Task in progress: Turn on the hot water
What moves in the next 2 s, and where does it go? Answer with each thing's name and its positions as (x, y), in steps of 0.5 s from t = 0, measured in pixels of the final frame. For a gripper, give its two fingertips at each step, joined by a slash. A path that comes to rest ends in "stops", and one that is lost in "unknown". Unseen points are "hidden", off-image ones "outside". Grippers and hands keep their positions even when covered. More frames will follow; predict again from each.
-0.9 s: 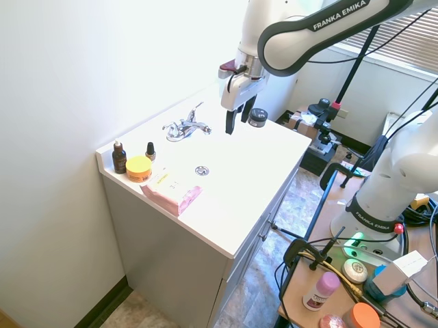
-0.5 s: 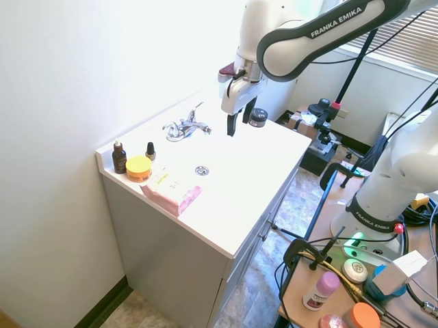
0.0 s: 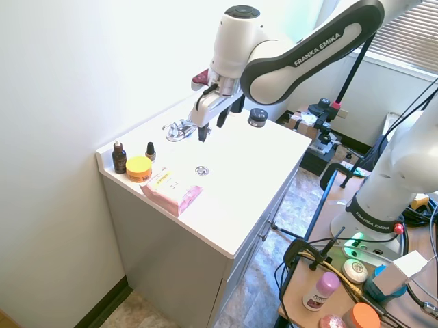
robot gripper: (203, 141)/(219, 127) (171, 139)/(190, 125) (145, 137)/(164, 124) (145, 135)/(166, 124) (146, 133)/(167, 124)

